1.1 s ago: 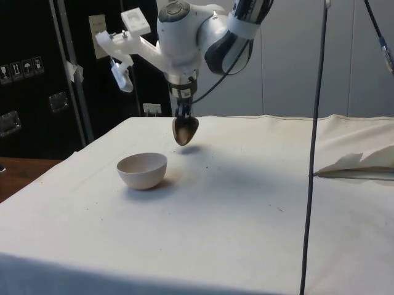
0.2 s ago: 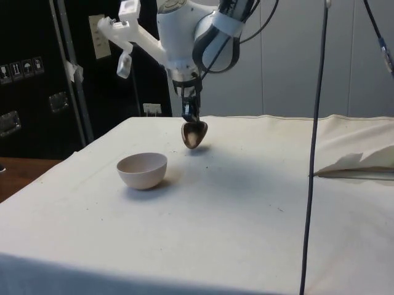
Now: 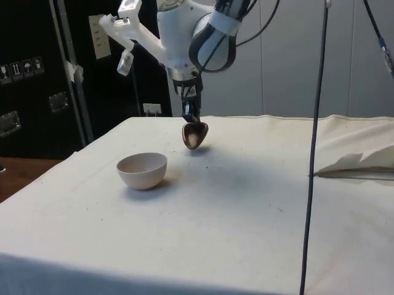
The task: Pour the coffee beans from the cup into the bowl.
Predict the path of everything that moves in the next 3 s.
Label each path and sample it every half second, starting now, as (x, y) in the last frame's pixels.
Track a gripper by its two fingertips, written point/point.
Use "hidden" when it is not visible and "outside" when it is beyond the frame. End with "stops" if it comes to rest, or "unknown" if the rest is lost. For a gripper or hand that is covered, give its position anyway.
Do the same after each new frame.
small brown wooden cup: (195, 135) (197, 136) (200, 138) (202, 143) stops
black robot gripper: (195, 128)/(196, 124) (198, 130)/(199, 126) (201, 132)/(203, 128) (201, 136)/(204, 133) (199, 136)/(207, 125) (197, 124)/(206, 114) (196, 112)/(205, 104)

